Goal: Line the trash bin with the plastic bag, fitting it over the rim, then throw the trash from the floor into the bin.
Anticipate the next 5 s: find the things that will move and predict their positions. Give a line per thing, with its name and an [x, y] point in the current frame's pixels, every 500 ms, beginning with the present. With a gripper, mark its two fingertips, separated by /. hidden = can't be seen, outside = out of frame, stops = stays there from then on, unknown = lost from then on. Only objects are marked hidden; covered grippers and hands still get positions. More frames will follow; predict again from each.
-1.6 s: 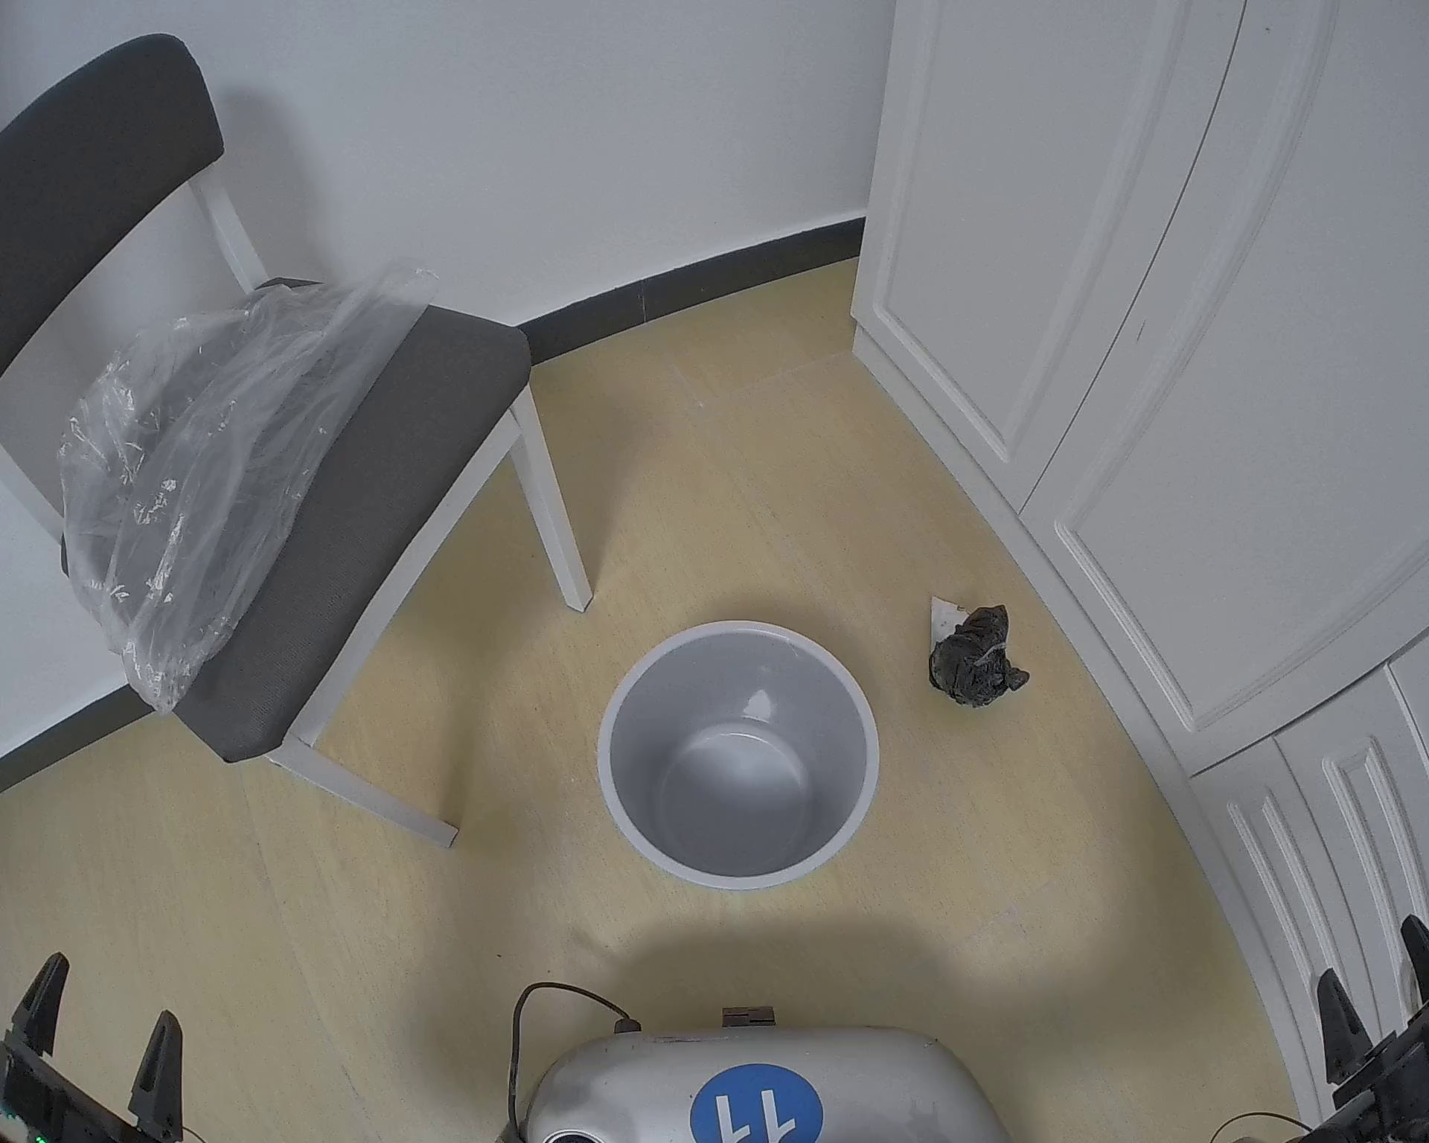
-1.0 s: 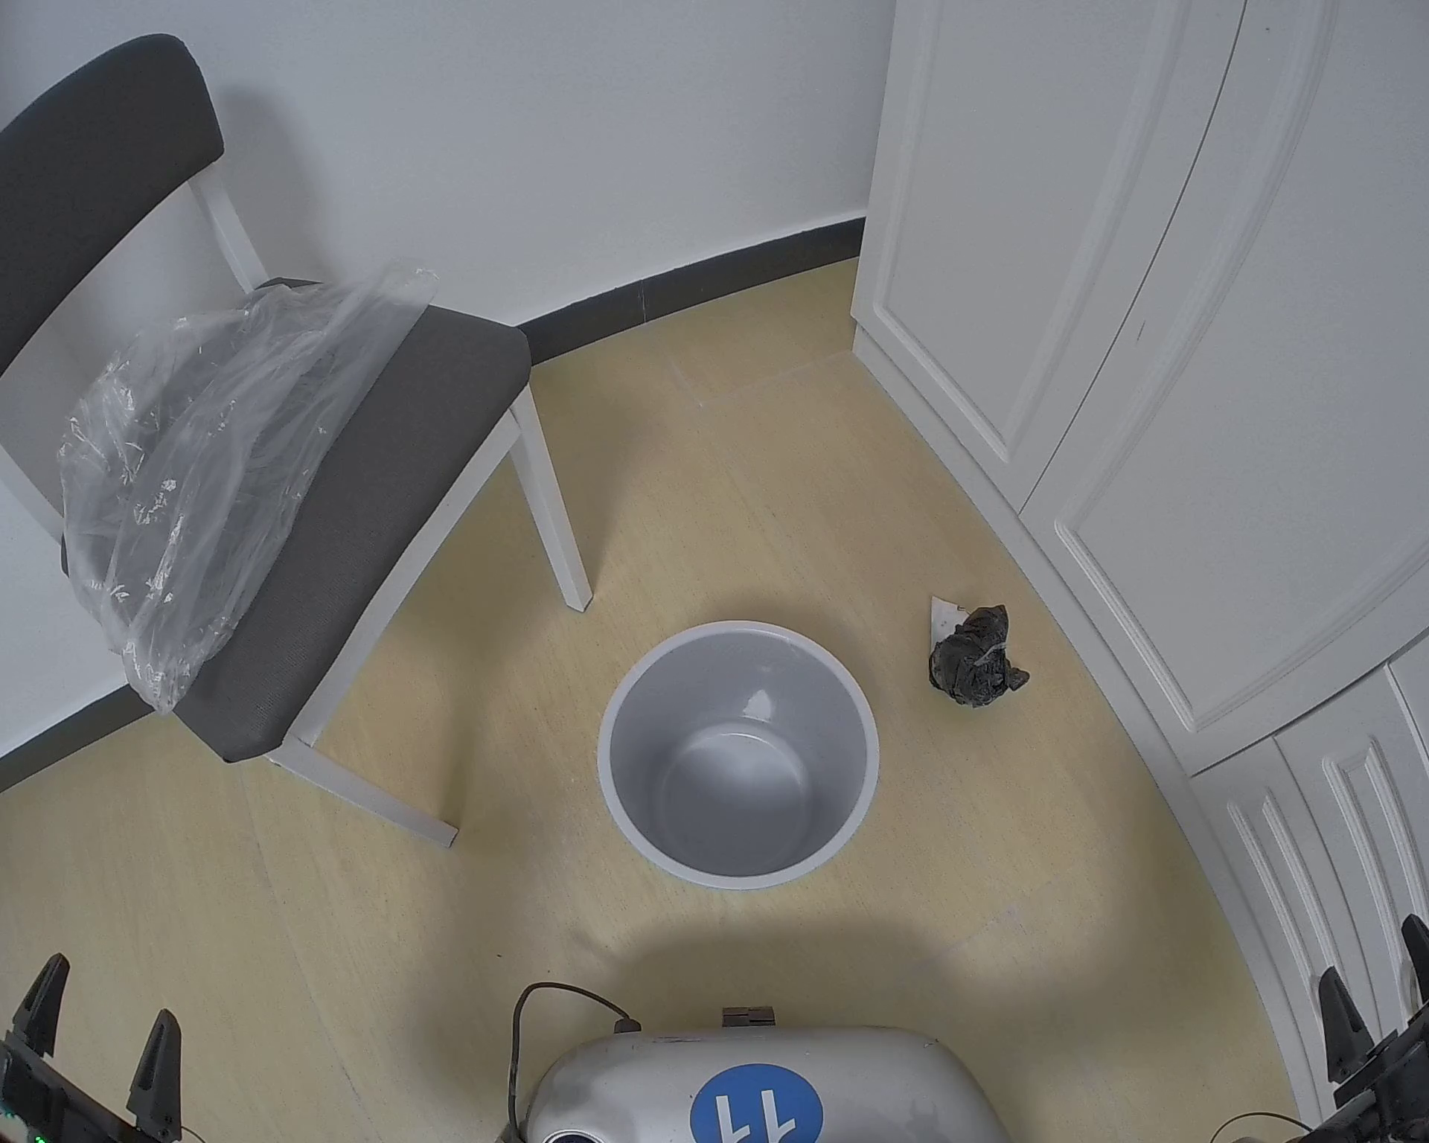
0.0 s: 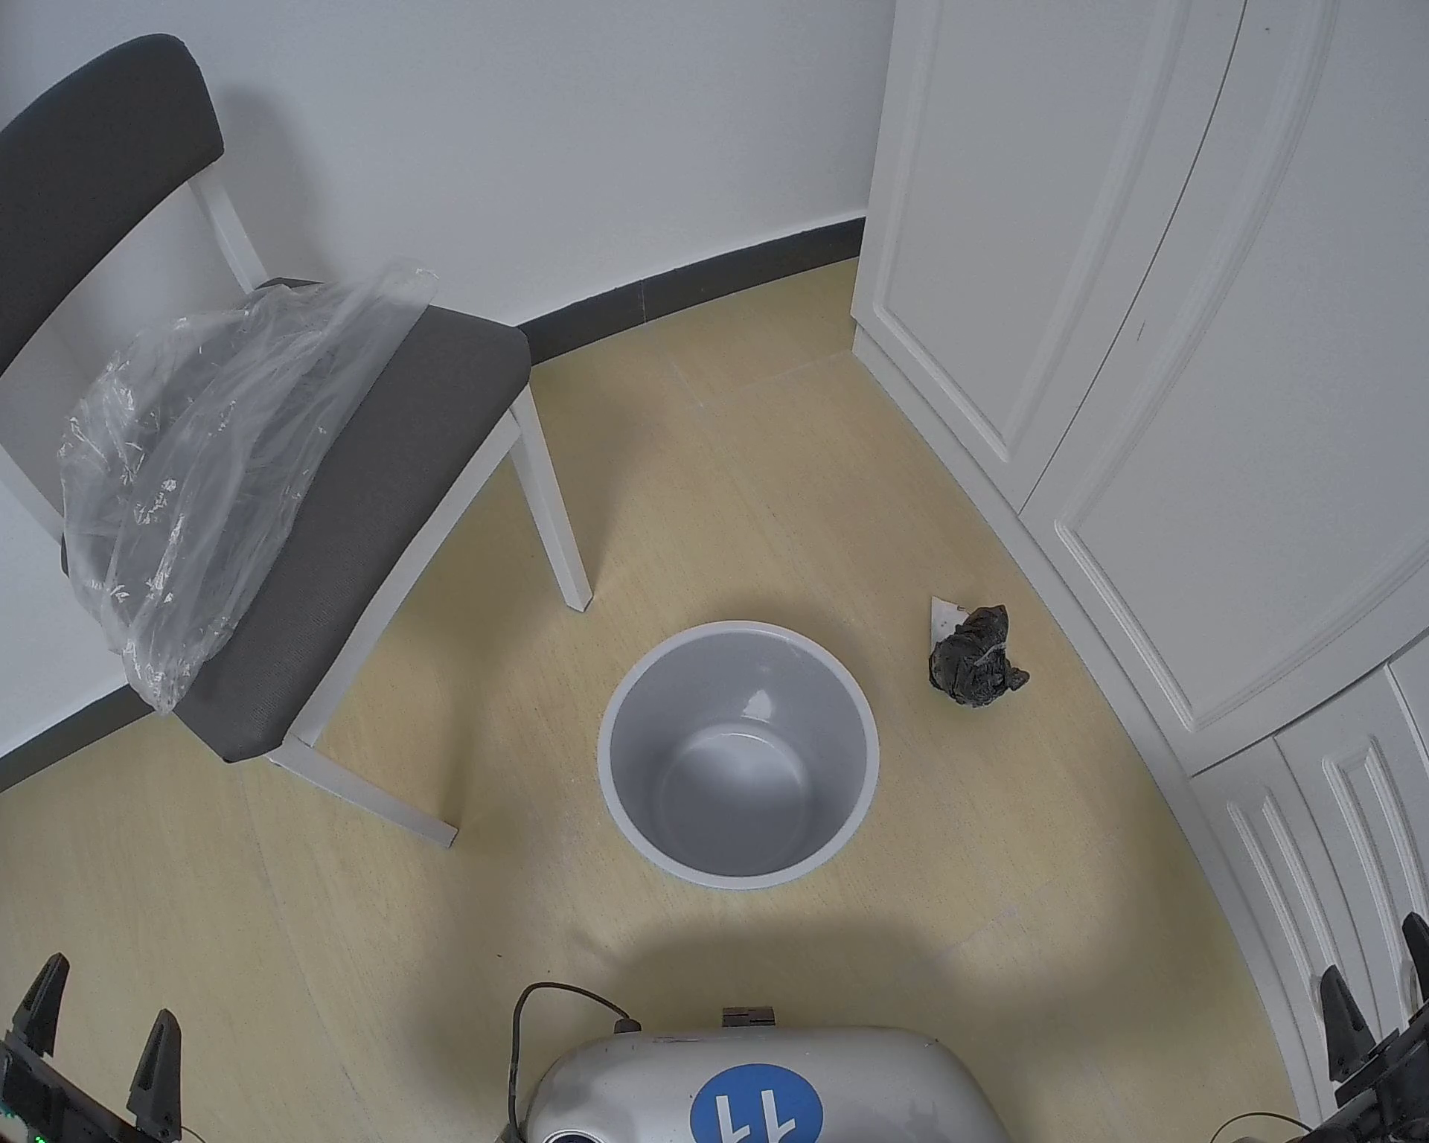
robot's left gripper: [64, 958]/[166, 1010] [65, 959]/[167, 1011] [65, 956]/[171, 1015] outside/[24, 899] outside/[28, 611] [19, 405]/[137, 467] [104, 412]/[213, 514] [136, 460]/[235, 567] [140, 461]/[232, 560] [137, 467]/[225, 563] [154, 483]/[202, 536]
robot's right gripper: [1333, 970]/[1408, 919] [1413, 924]/outside [1425, 915]/outside outside outside [1412, 477]/outside [1360, 537]/[1419, 576] [1347, 553]/[1410, 587] stops

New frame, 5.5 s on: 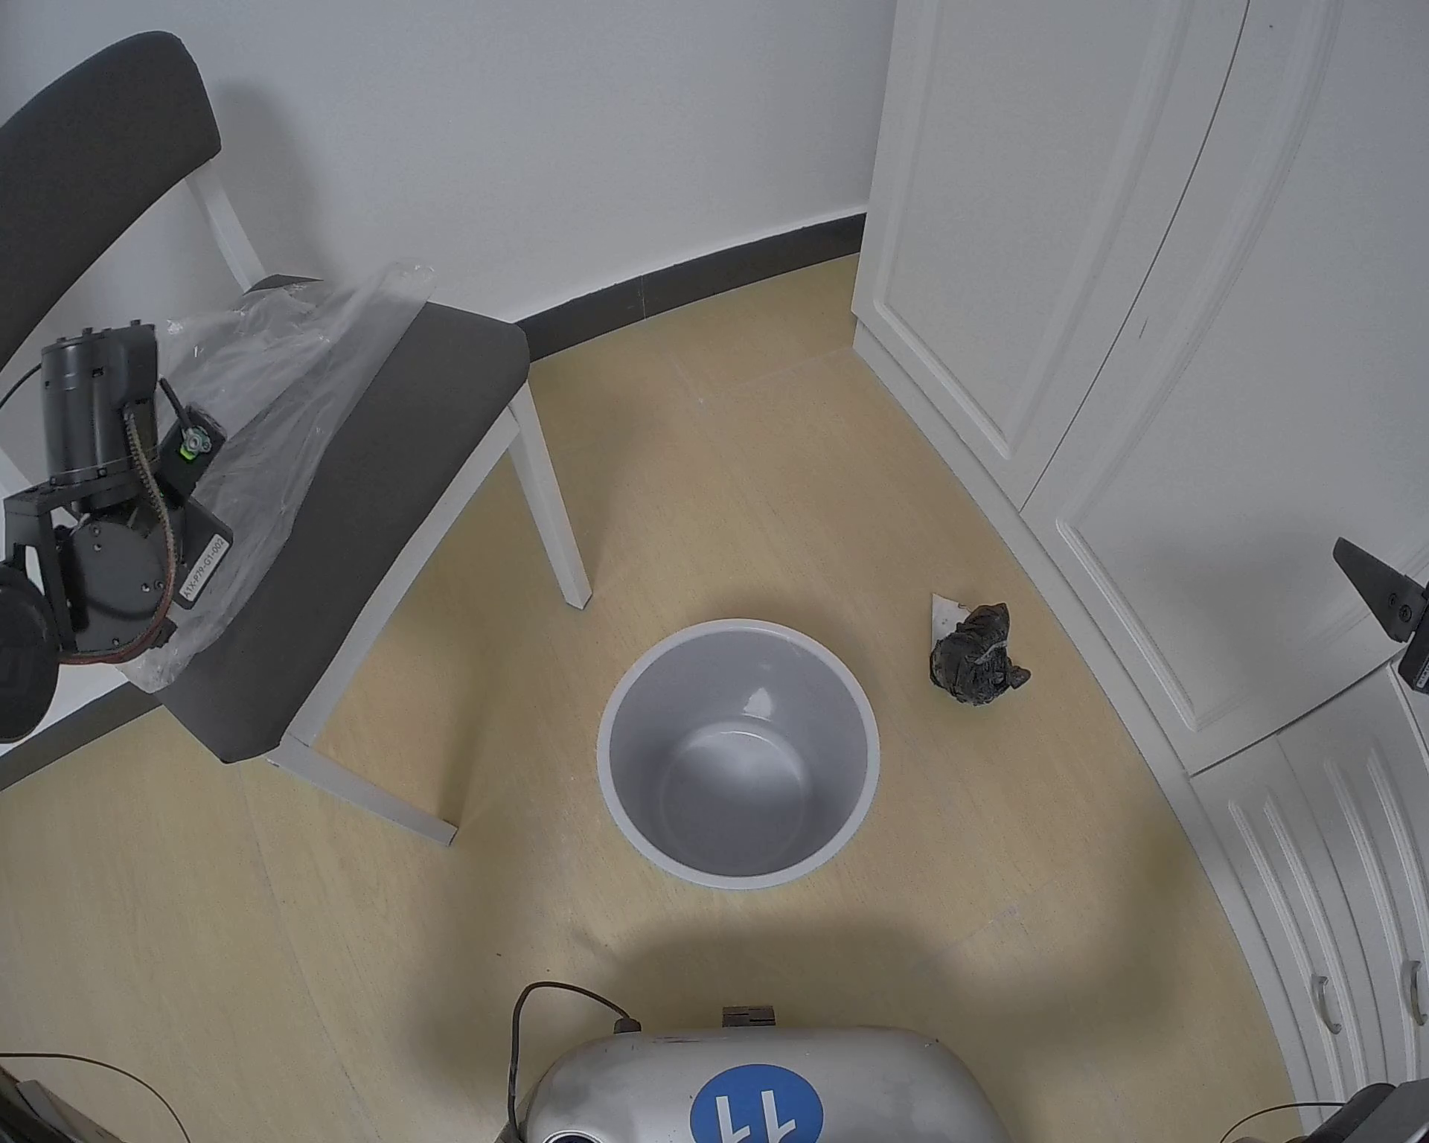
clear plastic bag: [217, 451] [250, 453] [333, 463] [415, 473] [522, 496] [632, 513] [652, 513] [683, 589] [659, 630] [618, 547] [576, 429]
robot's left gripper: [157, 482]/[162, 487] [158, 387]/[165, 387] [305, 333]/[313, 330] [412, 295]/[420, 290] [500, 287]/[510, 281] [536, 243]/[548, 235] [570, 205]/[584, 193] [655, 207]/[674, 193] [647, 172]/[664, 157] [504, 90]/[517, 73] outside
robot's right gripper: [1344, 545]/[1406, 582] [1321, 562]/[1383, 590] [1261, 599]/[1329, 611] [1095, 643]/[1178, 656] [1012, 701]/[1105, 699] [968, 781]/[1069, 762] [984, 628]/[1065, 668] [911, 712]/[1000, 736] [886, 806]/[981, 802] [917, 793]/[1009, 781] [935, 768]/[1024, 759]

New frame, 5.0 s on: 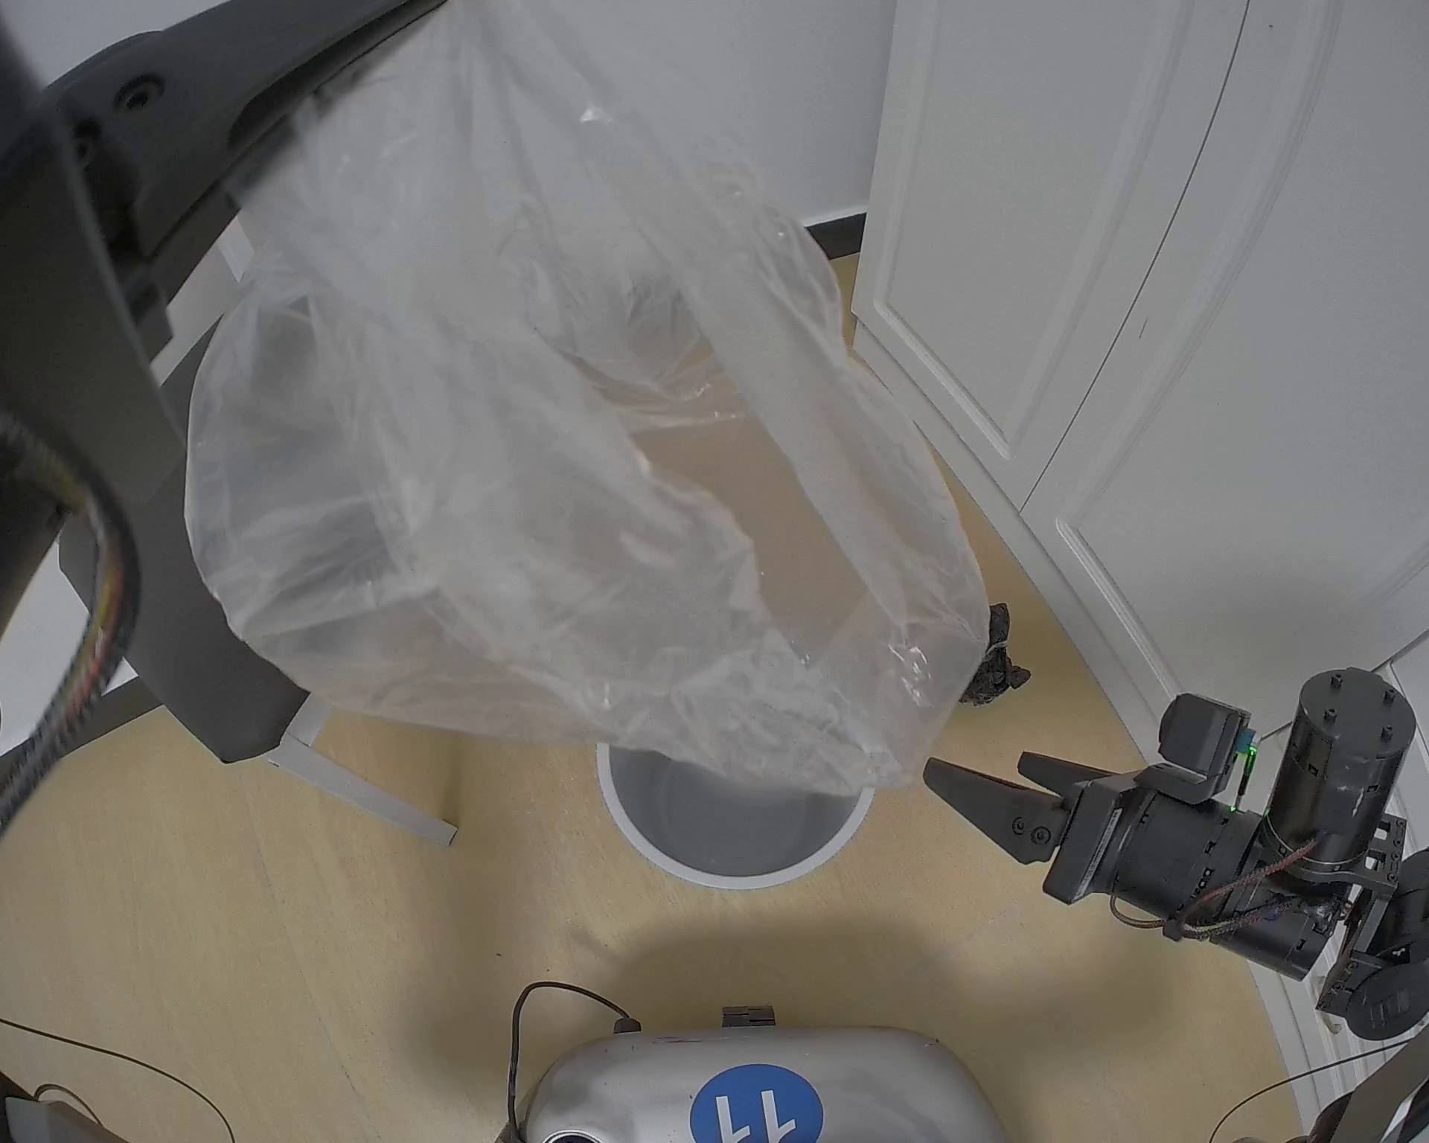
clear plastic bag: [576, 429] [592, 422] [607, 415] [600, 416] [593, 417] [587, 419] [585, 424] [600, 421] [615, 418] [671, 510] [738, 626]
robot's left gripper: outside outside outside outside outside outside outside outside outside [643, 340]/[661, 335] [549, 682]/[561, 688]
robot's right gripper: [935, 768]/[1024, 759] [907, 643]/[982, 678] [846, 686]/[925, 719] [839, 723]/[923, 750] [840, 736]/[924, 761] [842, 729]/[924, 756] [837, 734]/[921, 760] [834, 743]/[913, 766] [887, 744]/[892, 745] [981, 703]/[985, 704] [1089, 621]/[1094, 620]

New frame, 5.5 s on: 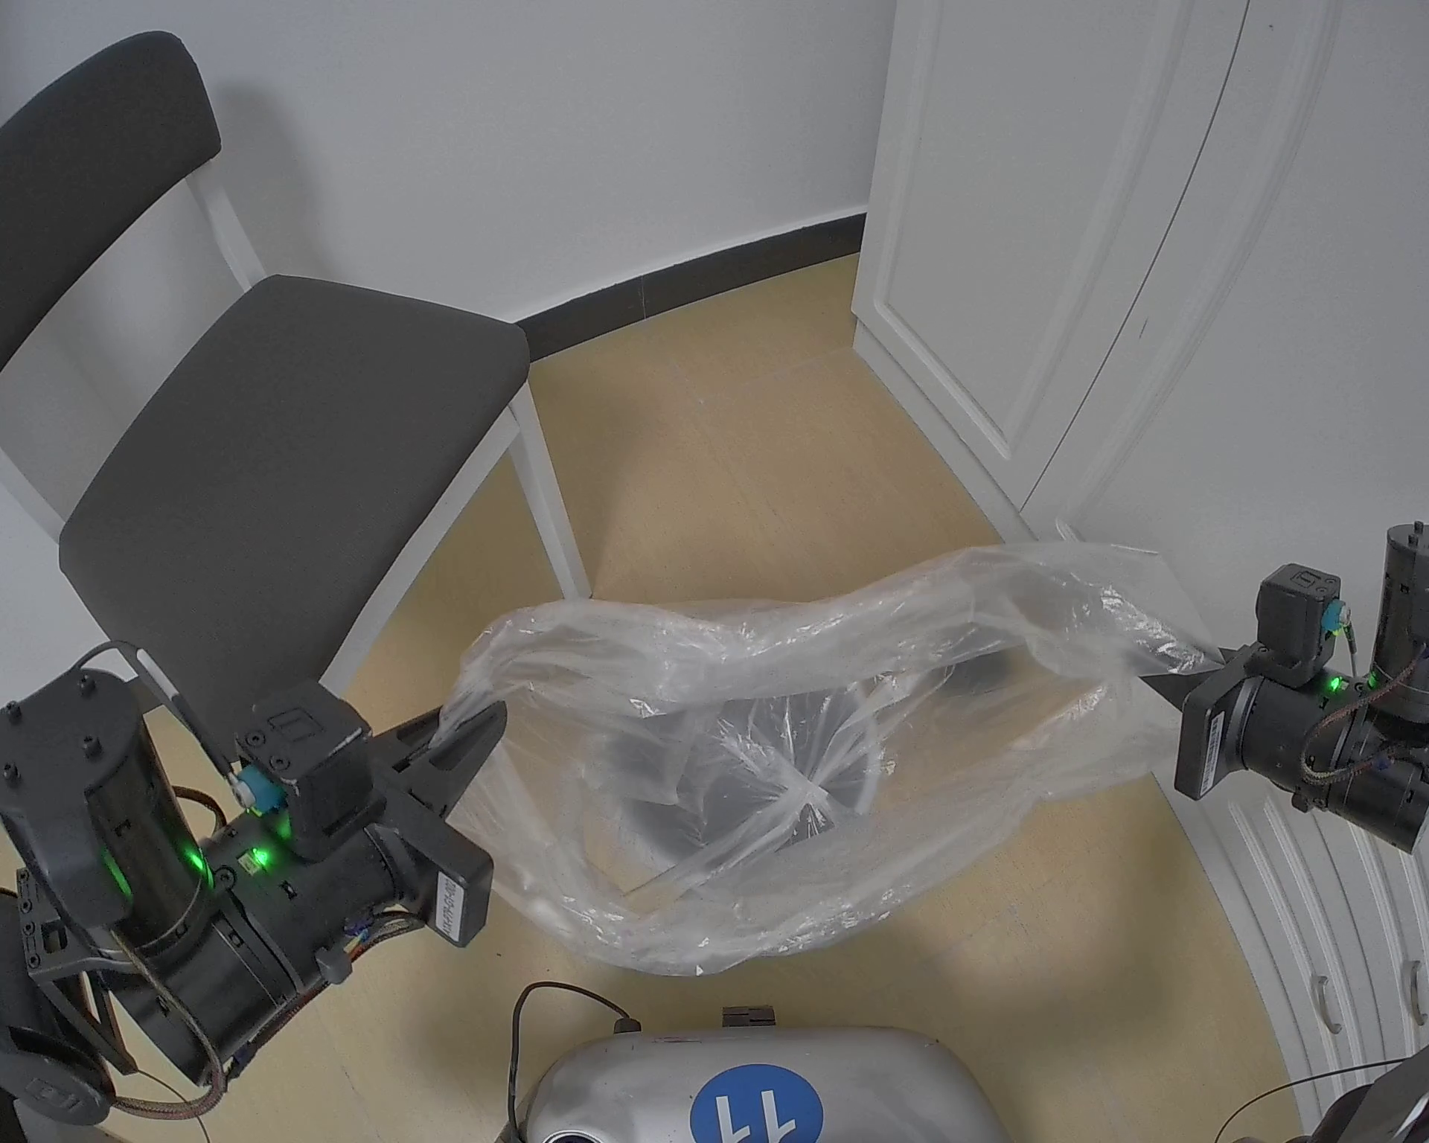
clear plastic bag: [804, 741] [792, 725] [780, 709] [768, 697] [764, 698] [772, 696] [783, 699] [793, 707] [803, 711] [813, 708] [822, 704]
robot's left gripper: [491, 702]/[500, 708] [418, 664]/[427, 670] [383, 635]/[392, 640] [363, 614]/[371, 619] [343, 607]/[351, 611] [375, 587]/[383, 591] [490, 583]/[500, 588] [537, 592]/[546, 597] [388, 600]/[396, 605] [377, 591]/[384, 596] [479, 557]/[486, 565]
robot's right gripper: [1133, 651]/[1138, 648] [1149, 653]/[1155, 650] [1169, 644]/[1174, 642] [1172, 649]/[1177, 646] [1185, 650]/[1190, 647] [1170, 644]/[1175, 641] [1116, 698]/[1121, 694] [1098, 677]/[1104, 673] [1165, 671]/[1170, 666] [1177, 685]/[1182, 680] [1138, 665]/[1142, 657]

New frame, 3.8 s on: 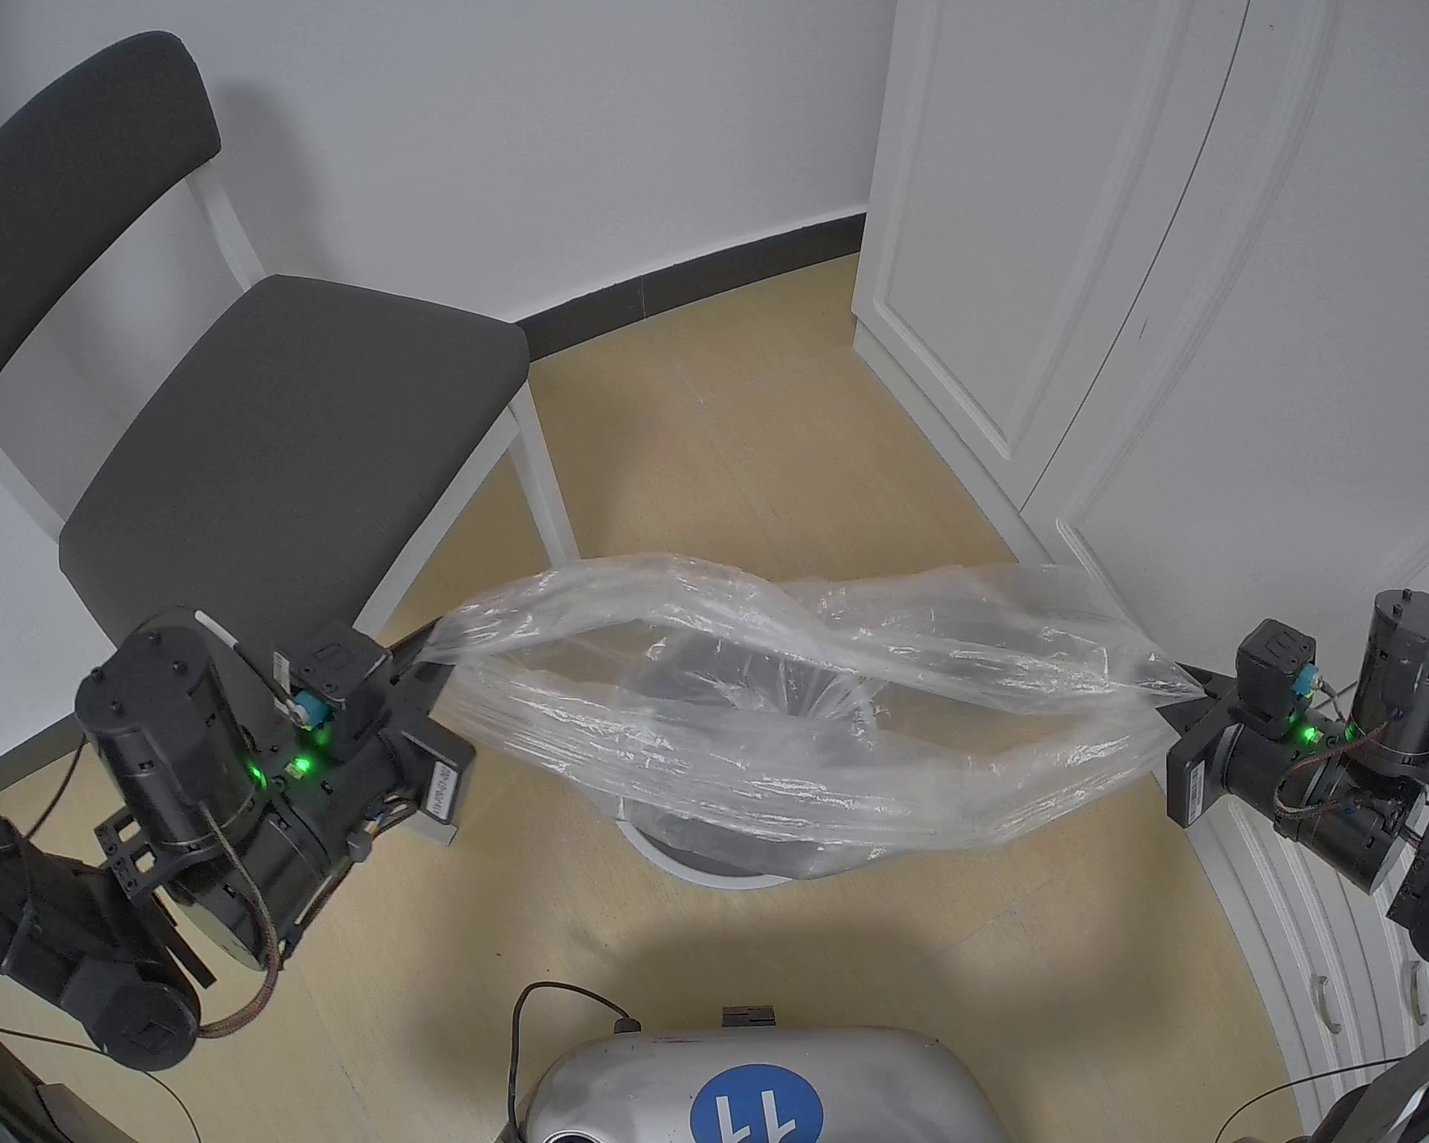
clear plastic bag: [799, 712] [809, 709] [818, 706] [827, 711] [829, 752] [811, 828] [790, 788] [775, 726] [773, 746] [758, 757] [762, 750]
robot's left gripper: [450, 625]/[458, 629] [353, 587]/[361, 591] [441, 578]/[448, 585] [557, 550]/[563, 559] [709, 661]/[715, 671] [725, 749]/[731, 758] [695, 691]/[701, 699] [643, 550]/[650, 553] [657, 583]/[662, 586] [630, 594]/[636, 597] [625, 599]/[631, 602]
robot's right gripper: [1142, 670]/[1147, 666] [1178, 679]/[1184, 674] [1145, 690]/[1149, 684] [1113, 620]/[1117, 612] [1009, 651]/[1013, 643] [932, 752]/[936, 745] [913, 719]/[917, 715] [922, 638]/[925, 636] [910, 664]/[913, 661] [878, 716]/[882, 714] [921, 699]/[925, 697]

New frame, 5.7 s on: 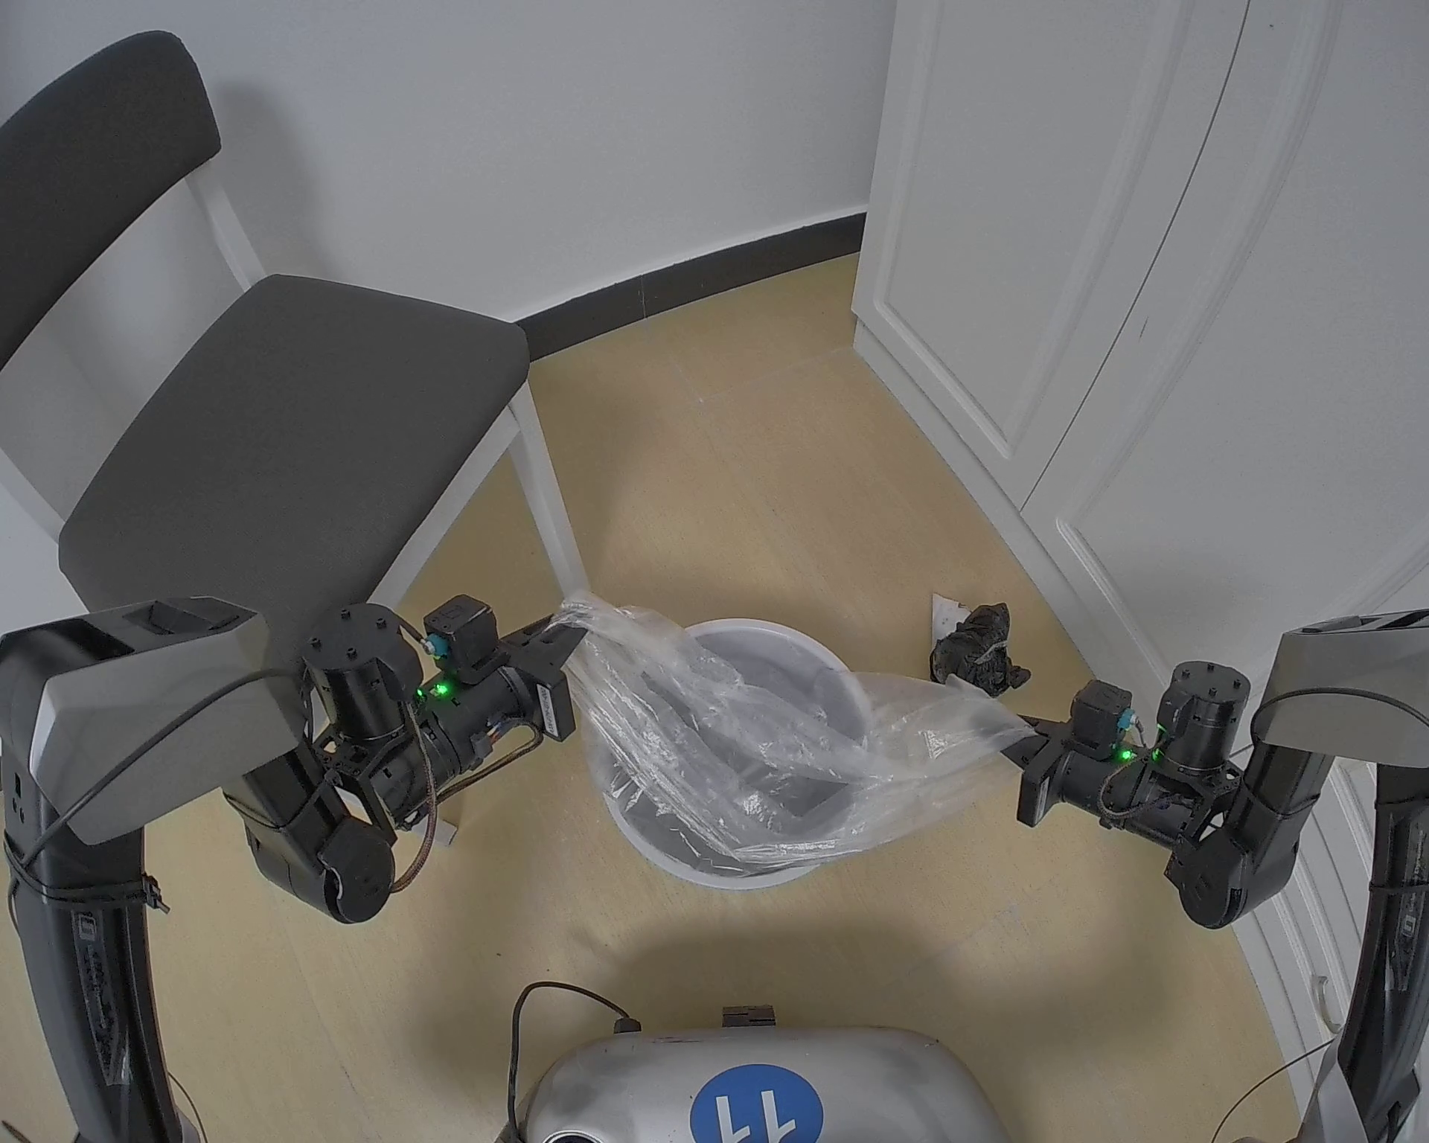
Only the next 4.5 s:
clear plastic bag: [770, 748] [767, 746] [763, 743] [759, 741] [769, 752] [778, 763] [787, 775] [791, 790] [785, 810] [780, 781]
robot's left gripper: [580, 612]/[585, 614] [582, 597]/[587, 600] [598, 583]/[604, 585] [596, 597]/[601, 597] [632, 623]/[637, 623] [587, 690]/[592, 691] [544, 760]/[550, 762] [546, 826]/[550, 829] [542, 878]/[546, 882] [529, 793]/[534, 796]
robot's right gripper: [977, 721]/[981, 718] [983, 713]/[986, 711] [983, 665]/[987, 663] [919, 666]/[923, 665] [939, 689]/[943, 688] [984, 731]/[988, 728] [1019, 754]/[1023, 751] [1029, 777]/[1032, 773] [1022, 811]/[1026, 807] [1023, 778]/[1027, 775]

